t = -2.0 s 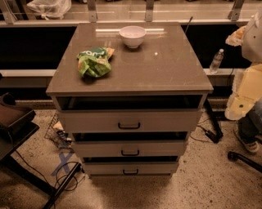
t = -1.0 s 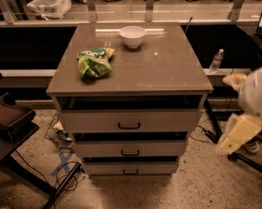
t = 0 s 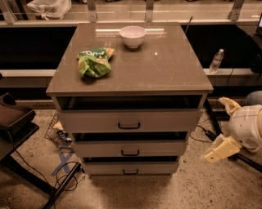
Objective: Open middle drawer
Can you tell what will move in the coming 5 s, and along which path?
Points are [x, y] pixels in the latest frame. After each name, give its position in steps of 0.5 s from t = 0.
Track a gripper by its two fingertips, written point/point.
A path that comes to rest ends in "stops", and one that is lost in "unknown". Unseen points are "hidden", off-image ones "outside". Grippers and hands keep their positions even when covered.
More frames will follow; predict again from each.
robot gripper: [219, 99]/[203, 158] [210, 106]/[193, 162] [192, 122]/[173, 171] [184, 128]/[166, 173] [180, 129]/[163, 174] [174, 132]/[161, 175] [167, 137]/[158, 179] [164, 137]/[155, 176] [160, 133]/[154, 170] [159, 138]/[154, 165] [157, 142]/[154, 161]

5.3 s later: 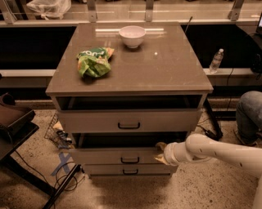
grey drawer with black handle: [129, 150] [129, 151] [129, 152] [129, 153] [129, 154] [129, 154] [129, 156] [130, 158] stops
robot gripper: [156, 145]/[155, 158] [156, 147]/[154, 158] [155, 149]/[154, 158] [155, 150]/[154, 159] [155, 151]/[154, 161] [155, 152]/[154, 161] [156, 156]/[154, 165] [157, 161]/[157, 169] [157, 165]/[156, 173] [161, 153]/[157, 187] [161, 152]/[156, 188]

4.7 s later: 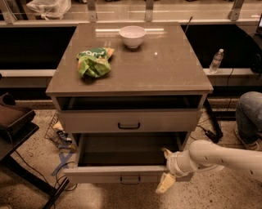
robot gripper: [163, 149]/[157, 192] [160, 154]/[155, 186] [161, 163]/[158, 186] [163, 175]/[162, 188] [166, 186]/[166, 190] [164, 173]/[164, 177] [163, 158]/[163, 162] [157, 148]/[157, 152] [152, 153]/[152, 156] [150, 156]/[150, 160] [150, 159]/[150, 163]

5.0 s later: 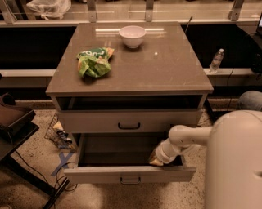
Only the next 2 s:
grey drawer with black handle: [130, 160] [130, 164] [130, 166] [130, 168] [130, 169]
robot gripper: [150, 159]/[150, 163] [152, 164]/[152, 168] [154, 169]/[154, 173] [155, 173]/[155, 177] [156, 178]/[157, 182]

